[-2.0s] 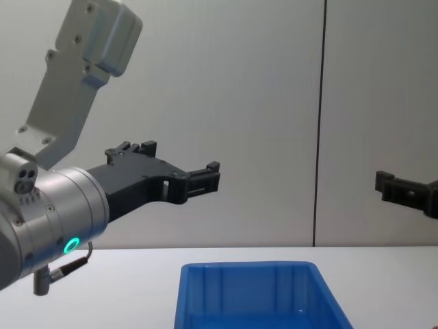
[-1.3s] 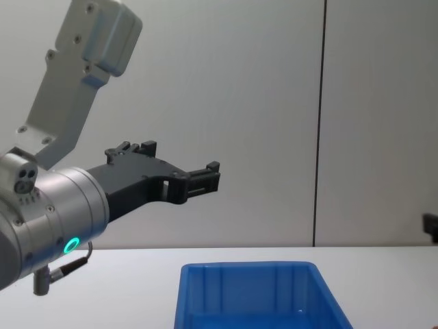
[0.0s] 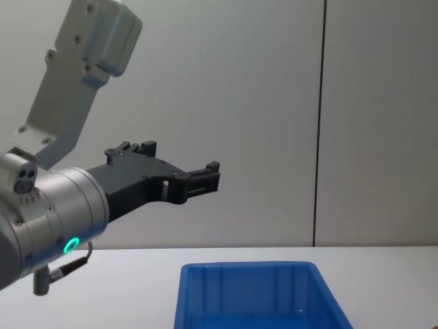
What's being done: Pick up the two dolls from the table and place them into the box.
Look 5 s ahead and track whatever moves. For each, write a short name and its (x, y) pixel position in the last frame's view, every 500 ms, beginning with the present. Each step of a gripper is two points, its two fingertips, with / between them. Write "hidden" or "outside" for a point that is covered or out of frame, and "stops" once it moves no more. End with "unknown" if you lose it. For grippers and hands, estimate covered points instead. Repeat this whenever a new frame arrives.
pink toy pig: hidden hidden hidden hidden (408, 202) (338, 212) hidden hidden hidden hidden hidden
right gripper: outside outside outside outside (398, 211)/(415, 201) (328, 223)/(345, 211) (321, 240)/(347, 224) (333, 259)/(372, 236) (354, 282)/(399, 255) (408, 325)/(437, 300) outside

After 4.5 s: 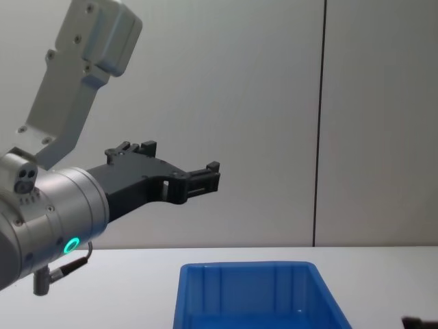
brown toy lion: hidden (437, 328) (437, 328) (436, 321) (404, 263) (321, 215) hidden hidden hidden hidden hidden
left gripper: (150, 148)/(214, 169) (150, 148)/(214, 169) (150, 148)/(214, 169) (150, 148)/(214, 169) (150, 148)/(214, 169) (150, 148)/(214, 169) (150, 148)/(214, 169) (150, 148)/(214, 169) (141, 156)/(206, 178) (106, 193)/(172, 214) (73, 230)/(142, 251)
right gripper: (408, 325)/(437, 300) outside outside outside (409, 275)/(422, 258) (326, 226)/(344, 209) (268, 243)/(308, 212) (297, 245)/(342, 210) (336, 246)/(381, 212) (352, 247)/(398, 214) (356, 247)/(402, 215)

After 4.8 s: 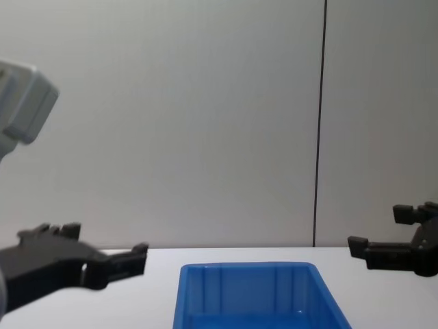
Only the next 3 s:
blue toy figure: hidden hidden hidden hidden hidden (94, 322) (133, 278)
left gripper: (73, 230)/(142, 251) outside outside outside outside (81, 324)/(112, 328) (122, 280)/(150, 287)

